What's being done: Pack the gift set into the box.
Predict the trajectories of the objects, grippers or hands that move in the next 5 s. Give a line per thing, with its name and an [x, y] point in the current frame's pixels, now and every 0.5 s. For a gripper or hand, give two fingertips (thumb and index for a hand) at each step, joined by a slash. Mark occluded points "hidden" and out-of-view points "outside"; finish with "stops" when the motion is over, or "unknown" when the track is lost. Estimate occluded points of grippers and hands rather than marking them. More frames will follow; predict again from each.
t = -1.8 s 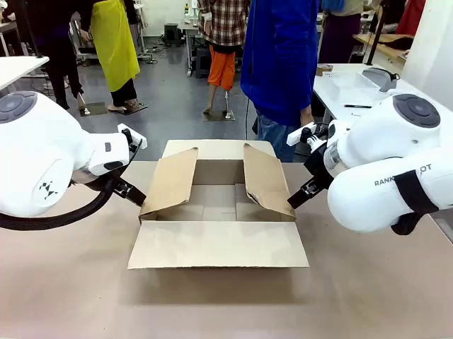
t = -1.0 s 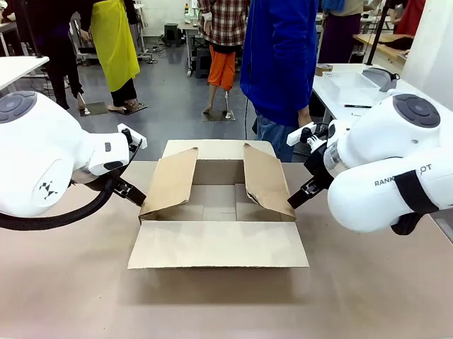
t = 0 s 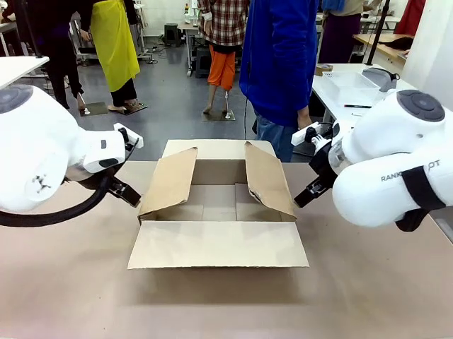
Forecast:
grey zipper pouch: [379, 79] [379, 79] [379, 79] [379, 79] [379, 79] [371, 77] [357, 73] [345, 71] [344, 77] [343, 81] [343, 82]
hand on the right: outside outside outside [343, 60]/[355, 57] [365, 72]/[378, 68] [373, 77]/[386, 72] [362, 70]/[373, 65] [353, 67]/[362, 61] [350, 72]/[359, 67] [348, 75]/[357, 70] [357, 71]/[365, 65]
robot's left gripper: [134, 204]/[110, 188] [71, 177]/[41, 168] outside outside outside outside [104, 115]/[79, 129] [174, 149]/[142, 152] [172, 145]/[141, 147] [201, 154]/[169, 153] [213, 165]/[180, 162]
robot's right gripper: [322, 187]/[299, 203] [374, 186]/[348, 194] outside outside outside outside [386, 148]/[367, 134] [336, 144]/[316, 138] [316, 160]/[302, 156] [311, 168]/[298, 165] [312, 166]/[298, 164]

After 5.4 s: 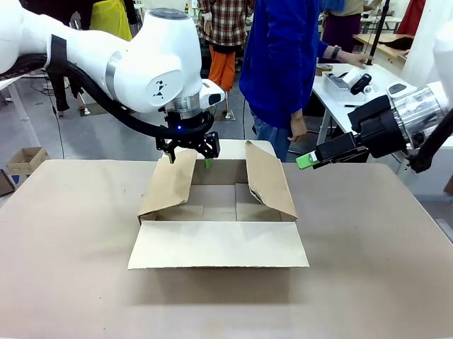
white digital clock: hidden hidden [402, 71] [375, 78] [347, 86] [342, 89] [342, 89] [342, 89] [342, 89] [342, 89] hidden
hand on the right: [363, 67]/[371, 61] [379, 70]/[390, 61] [396, 73]/[410, 61] [368, 77]/[381, 69] [340, 81]/[351, 76] [340, 85]/[350, 80] [362, 96]/[372, 91] [358, 93]/[368, 89] [355, 89]/[363, 87] [352, 87]/[359, 85] outside
robot's left gripper: [207, 166]/[175, 161] [197, 174]/[165, 166] [185, 165]/[152, 158] [167, 150]/[132, 143] [136, 147]/[99, 147] [125, 164]/[95, 174] stops
robot's right gripper: [312, 166]/[298, 164] [312, 166]/[298, 164] [312, 166]/[298, 164] [312, 166]/[298, 164] [312, 166]/[298, 164] [312, 166]/[299, 164] [311, 167]/[298, 164] [263, 152]/[231, 160] [259, 150]/[226, 163] [249, 164]/[216, 178] [261, 166]/[229, 178]

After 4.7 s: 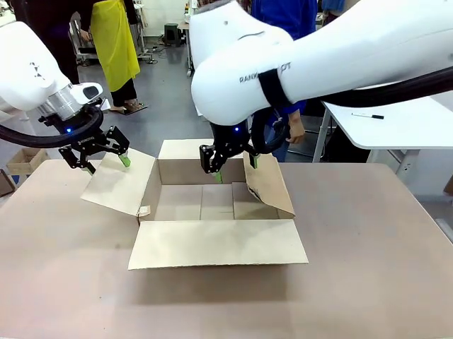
white plastic basket: hidden hidden hidden hidden hidden hidden hidden hidden [308, 95] [295, 106] [281, 103]
grey zipper pouch: hidden hidden hidden hidden hidden hidden hidden hidden [315, 85] [307, 97] [298, 95]
white digital clock: hidden hidden hidden hidden hidden hidden hidden hidden [292, 90] [277, 100] [264, 94]
hand on the left: [303, 138]/[294, 143] [302, 138]/[294, 143] [302, 138]/[294, 143] [308, 134]/[302, 140] [315, 123]/[312, 129] [332, 83]/[337, 89] [336, 71]/[342, 79] [319, 81]/[320, 90] [286, 93]/[284, 101] [262, 97]/[262, 109] [245, 87]/[241, 97]
hand on the right: outside outside [369, 109]/[379, 107] outside outside outside outside [325, 69]/[335, 69] [325, 78]/[330, 79] [319, 91]/[325, 94] [313, 90]/[320, 95]
robot's right gripper: [253, 167]/[221, 179] [270, 162]/[239, 176] [290, 146]/[258, 161] [321, 150]/[285, 159] [354, 184]/[317, 181] stops

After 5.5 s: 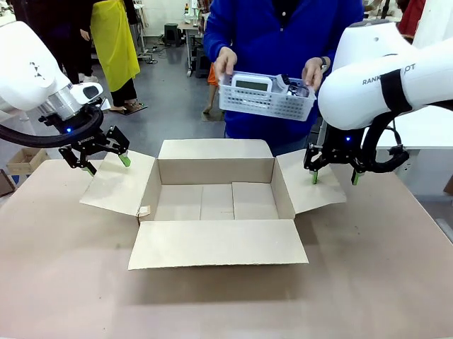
white plastic basket: [268, 96] [232, 113] [220, 165] [218, 184] [217, 194] stops
grey zipper pouch: [289, 88] [261, 103] [248, 157] [245, 179] [243, 191] stops
white digital clock: [251, 84] [218, 100] [202, 149] [200, 171] [201, 185] stops
black marker pen: hidden hidden [202, 182] [203, 194] [203, 209] stops
white marker with black cap: hidden hidden [197, 186] [198, 198] [200, 213] stops
hand on the left: [230, 73]/[219, 81] [194, 86]/[178, 93] [178, 138]/[158, 149] [183, 141]/[167, 152] [193, 129]/[181, 141] outside outside outside outside [163, 141]/[170, 168] [160, 167]/[148, 185]
hand on the right: [308, 84]/[315, 91] [280, 94]/[290, 105] [268, 140]/[280, 153] [264, 137]/[270, 153] [260, 119]/[260, 138] [271, 154]/[275, 161] [271, 154]/[276, 161] [269, 150]/[270, 161] [267, 146]/[264, 162] [273, 138]/[263, 160] [265, 151]/[273, 167]
robot's left gripper: [127, 165]/[97, 174] [127, 165]/[97, 174] [127, 165]/[97, 174] [127, 165]/[97, 174] [127, 165]/[97, 174] [124, 161]/[95, 172] [32, 116]/[28, 149] [7, 125]/[11, 161] [7, 117]/[12, 154] stops
robot's right gripper: [353, 184]/[316, 181] [353, 184]/[316, 181] [353, 184]/[316, 181] [353, 184]/[316, 181] [353, 184]/[316, 181] [356, 177]/[319, 171] [434, 165]/[413, 133] [440, 181]/[430, 142] [442, 174]/[430, 136] stops

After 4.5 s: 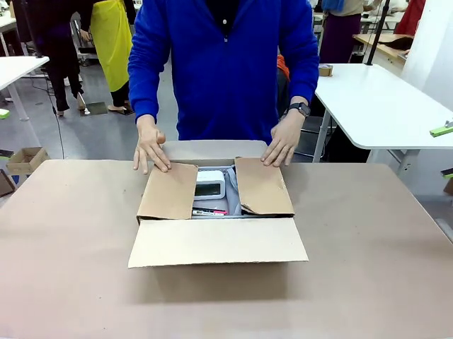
brown cardboard box: [216, 203] [216, 203] [216, 203] [216, 203] [216, 204] [223, 215] [204, 215] [200, 215] [214, 216] stops
hand on the left: [163, 141]/[170, 168] [160, 167]/[148, 185] [124, 190]/[133, 221] [143, 194]/[144, 222] [161, 198]/[154, 223] [168, 177]/[149, 197] [185, 160]/[166, 165] [184, 161]/[164, 170] [185, 162]/[165, 177] stops
hand on the right: [273, 138]/[263, 160] [265, 151]/[273, 167] [261, 164]/[285, 173] [247, 165]/[265, 170] [234, 166]/[246, 167] [253, 183]/[269, 185] [246, 203]/[263, 224] [244, 176]/[258, 198] [246, 167]/[261, 180] stops
robot's left gripper: [7, 118]/[12, 155] [7, 118]/[12, 155] [7, 118]/[12, 155] [7, 118]/[12, 155] [7, 118]/[12, 155] [7, 118]/[12, 155] [7, 118]/[12, 155] [7, 118]/[12, 155] [86, 132]/[88, 149] [105, 147]/[106, 157] [153, 127]/[150, 123]
robot's right gripper: [443, 175]/[431, 136] [443, 175]/[431, 136] [443, 175]/[431, 136] [443, 175]/[431, 136] [443, 175]/[431, 136] [443, 175]/[431, 136] [443, 175]/[431, 136] [443, 175]/[431, 136] [351, 158]/[333, 137] [328, 158]/[310, 144] [265, 128]/[254, 127]

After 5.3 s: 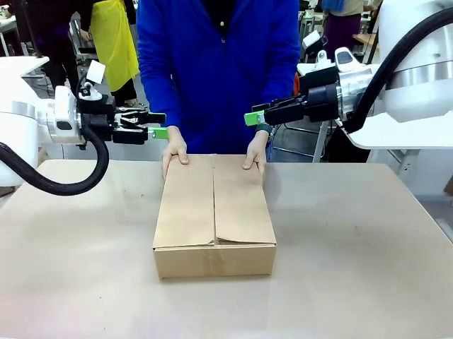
brown tape roll: hidden hidden [323, 70] [323, 70] [323, 70] [323, 70] [323, 70] [323, 70] [324, 70] [317, 65] [306, 58]
hand on the left: [185, 162]/[165, 177] [185, 162]/[165, 177] [185, 162]/[165, 177] [185, 162]/[165, 176] [185, 162]/[165, 175] [185, 162]/[165, 175] [197, 162]/[184, 173] [216, 160]/[209, 170] [252, 143]/[245, 151] [289, 91]/[287, 97] [309, 49]/[314, 57]
hand on the right: [246, 167]/[261, 180] [246, 167]/[261, 180] [246, 167]/[261, 180] [246, 167]/[261, 180] [246, 167]/[261, 180] [246, 167]/[261, 180] [254, 161]/[264, 172] [273, 143]/[278, 149] [310, 91]/[319, 91] [313, 62]/[321, 63] [306, 52]/[311, 61]
robot's left gripper: [167, 132]/[165, 117] [168, 145]/[166, 128] [177, 185]/[179, 166] [181, 197]/[186, 178] [178, 203]/[186, 183] stops
robot's right gripper: [253, 114]/[245, 119] [253, 123]/[245, 132] [232, 169]/[230, 190] [232, 178]/[232, 201] [233, 185]/[233, 204] stops

